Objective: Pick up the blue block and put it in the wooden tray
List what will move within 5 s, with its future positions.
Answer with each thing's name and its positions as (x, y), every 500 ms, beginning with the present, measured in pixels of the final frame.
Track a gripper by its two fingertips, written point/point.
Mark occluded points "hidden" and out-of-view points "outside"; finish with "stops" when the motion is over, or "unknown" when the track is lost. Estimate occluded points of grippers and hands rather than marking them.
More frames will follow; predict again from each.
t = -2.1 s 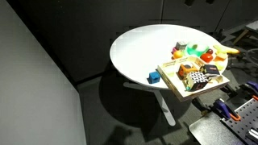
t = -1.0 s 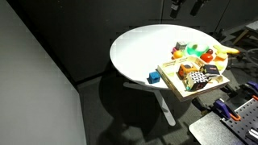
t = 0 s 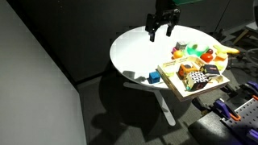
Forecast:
gripper: (168, 36)/(153, 41) (165, 45)/(150, 52) (164, 54)/(149, 59) (163, 55)/(149, 61) (165, 62)/(151, 67) (166, 68)/(153, 73) (164, 70)/(152, 75) (161, 71)/(149, 76) (160, 72)/(148, 77) (159, 74)/(148, 79) (157, 76)/(151, 79)

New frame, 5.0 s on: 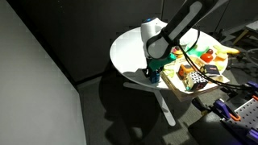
blue block: (154, 77) (156, 73) (161, 70) (172, 71) (180, 72) (178, 78) stops
gripper: (157, 76)/(151, 79) (159, 72)/(152, 75) (163, 69)/(156, 72) (175, 70)/(168, 73) (187, 68)/(177, 71) (194, 61)/(179, 65) (195, 53)/(180, 57) (194, 44)/(179, 47) (202, 40)/(186, 44) (207, 35)/(190, 40) (209, 30)/(192, 35)

